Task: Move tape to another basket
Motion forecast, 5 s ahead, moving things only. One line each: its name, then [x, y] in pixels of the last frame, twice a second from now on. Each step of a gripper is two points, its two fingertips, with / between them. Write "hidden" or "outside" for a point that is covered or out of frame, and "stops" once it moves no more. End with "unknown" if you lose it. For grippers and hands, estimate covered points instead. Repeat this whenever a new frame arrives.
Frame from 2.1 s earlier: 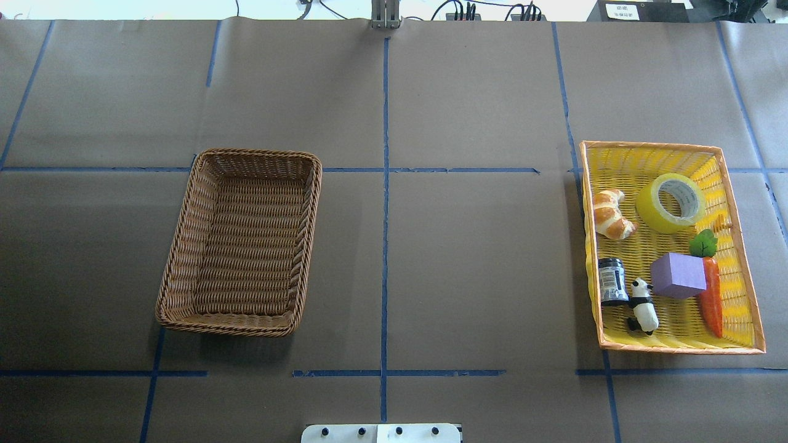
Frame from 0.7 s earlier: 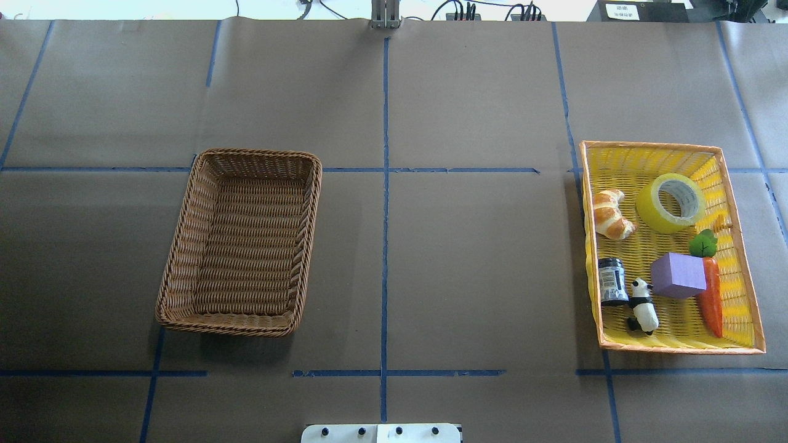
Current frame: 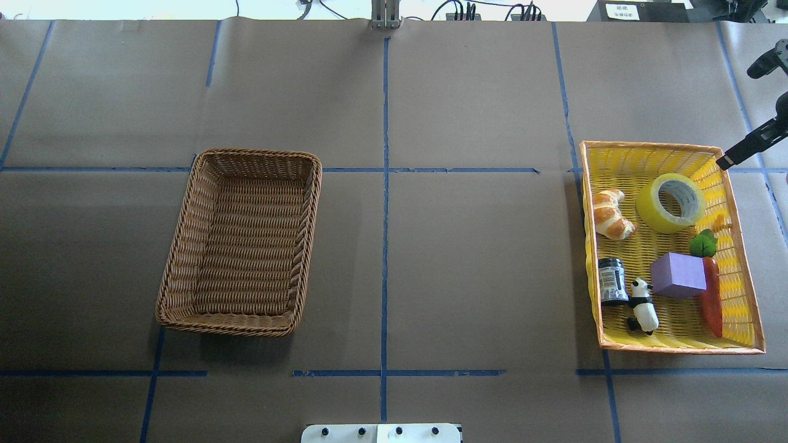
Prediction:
yellow tape roll: [671, 203] [671, 203] [671, 203] [671, 203] [671, 203] [670, 202] [669, 199] [671, 183] [656, 156] [629, 140] [610, 143]
robot's left gripper: outside outside outside outside outside outside outside outside outside outside outside/[17, 156]
robot's right gripper: [721, 165]/[753, 144] [699, 182]/[732, 162] [690, 181]/[723, 162] [674, 186]/[706, 169] [667, 197]/[698, 179] [672, 202]/[690, 191] [677, 200]/[683, 196] [683, 181]/[689, 179] [666, 156]/[673, 156] [633, 149]/[639, 151] [613, 151]/[617, 155]

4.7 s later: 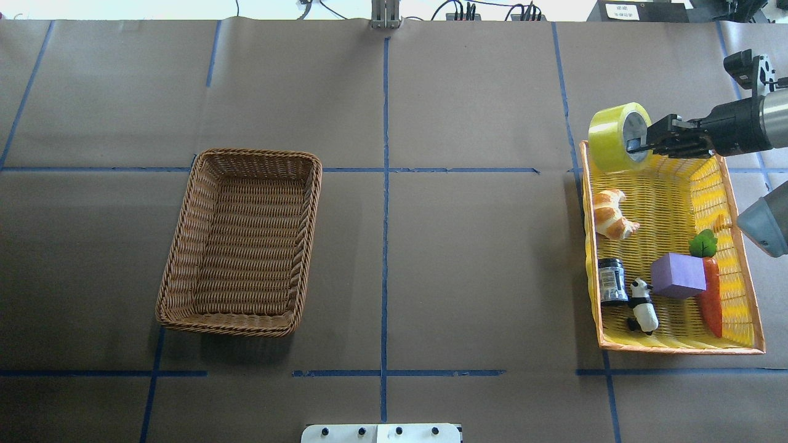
yellow tape roll: [619, 138] [605, 145] [584, 163] [562, 183] [543, 210] [520, 254] [497, 280] [471, 292] [443, 302] [407, 307] [386, 314]
robot's left gripper: outside [10, 166]/[40, 156] [112, 169]/[136, 141] [191, 197]/[211, 165] [274, 229]/[281, 188] [330, 257]/[329, 208] [349, 274]/[343, 227] [360, 285]/[356, 240] [370, 289]/[368, 243] [378, 295]/[377, 249] [383, 299]/[382, 253]
robot's right gripper: [626, 148]/[631, 151] [607, 156]/[610, 159] [581, 171]/[584, 175] [559, 195]/[562, 199] [536, 219]/[537, 223] [502, 260]/[501, 263] [475, 285]/[472, 288] [455, 296]/[453, 298] [428, 306]/[427, 308] [399, 311]/[400, 313] [375, 318]/[377, 320]

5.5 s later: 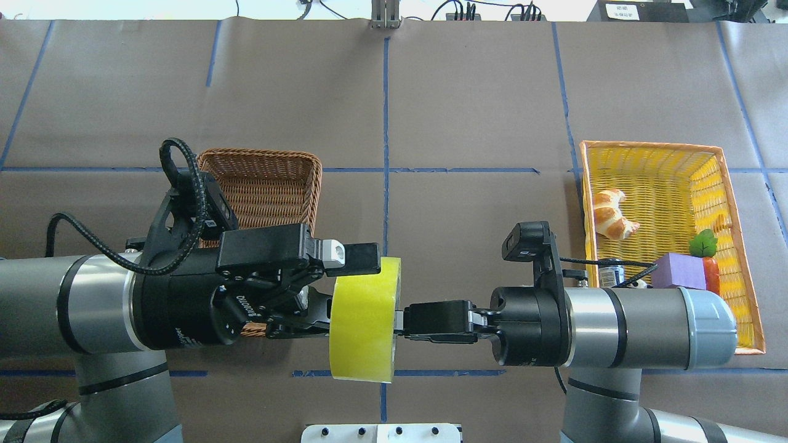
yellow tape roll: [366, 320] [363, 320] [363, 320] [364, 319] [364, 319] [359, 316] [354, 313] [326, 274] [301, 239] [290, 231] [267, 240]
robot's left gripper: [386, 303]/[385, 257] [390, 310]/[389, 265] [391, 312]/[390, 267] [403, 301]/[404, 282] [404, 296]/[405, 286] [404, 296]/[404, 287] [397, 292]/[396, 283] [363, 243]/[362, 233] [328, 213]/[328, 203] [318, 210]/[322, 202] [299, 229]/[307, 224]
robot's right gripper: [363, 321]/[365, 322] [361, 321]/[363, 323] [362, 321]/[363, 323] [362, 321]/[363, 323] [356, 319]/[360, 324] [366, 315]/[372, 324] [381, 311]/[385, 319] [412, 310]/[412, 318] [436, 267]/[447, 281] [483, 193]/[511, 214] [529, 174]/[569, 189]

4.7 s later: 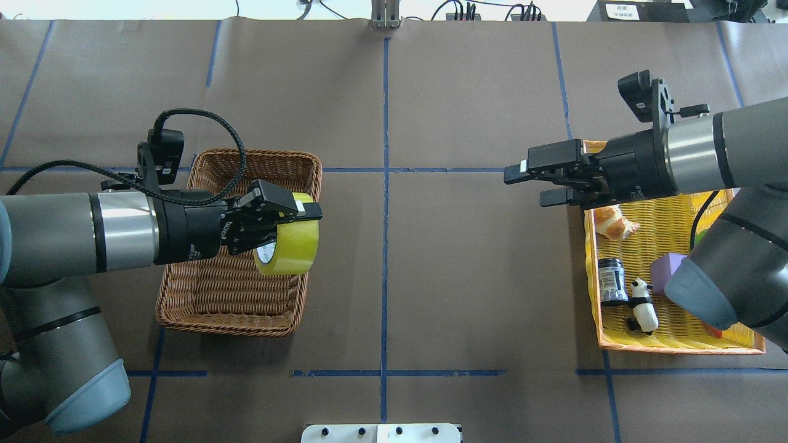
yellow tape roll: [286, 234] [258, 243] [233, 249] [235, 247] [245, 249] stops
robot's left gripper: [315, 216]/[320, 209] [289, 233]/[298, 229] [260, 246]/[270, 244] [260, 245]/[270, 245] [253, 245]/[275, 245] [192, 218]/[241, 230] [34, 163]/[81, 187] outside outside outside outside
robot's right gripper: [502, 180]/[534, 201] [541, 177]/[584, 188] [591, 184]/[638, 180] [609, 182]/[656, 172] [611, 181]/[658, 172] [637, 178]/[683, 167] [750, 183]/outside outside outside stops

